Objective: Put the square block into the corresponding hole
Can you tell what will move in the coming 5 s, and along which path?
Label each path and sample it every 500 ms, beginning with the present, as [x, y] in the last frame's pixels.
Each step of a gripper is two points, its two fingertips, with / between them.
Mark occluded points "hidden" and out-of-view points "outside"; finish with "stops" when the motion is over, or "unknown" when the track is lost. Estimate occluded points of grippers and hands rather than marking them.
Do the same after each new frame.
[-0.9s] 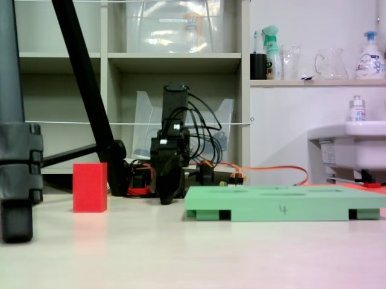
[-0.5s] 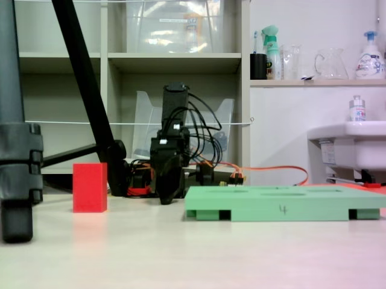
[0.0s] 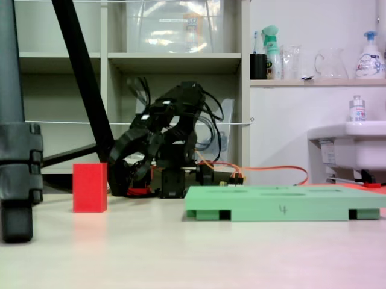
red square block: [90, 187] [90, 187] [90, 187] [90, 187] [95, 178] [101, 168] [140, 160] [231, 155] [307, 154] [322, 166] [324, 179]
black robot gripper: [112, 166]/[138, 179] [98, 111]/[129, 124] [76, 143]/[128, 157] [66, 154]/[119, 168] [75, 156]/[121, 165] [83, 157]/[123, 163] [124, 157]/[160, 159] [213, 156]/[249, 153] [288, 158]/[324, 150] [302, 171]/[338, 161] [303, 170]/[336, 163]

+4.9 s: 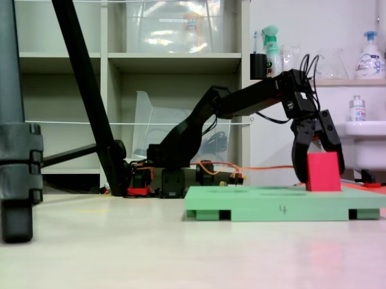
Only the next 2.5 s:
red square block: [324, 178] [325, 183] [325, 187] stops
black robot gripper: [303, 182]/[341, 174] [300, 122]/[315, 118] [266, 65]/[264, 67] [145, 66]/[148, 71] [170, 195]/[172, 195] [169, 199]/[171, 199]

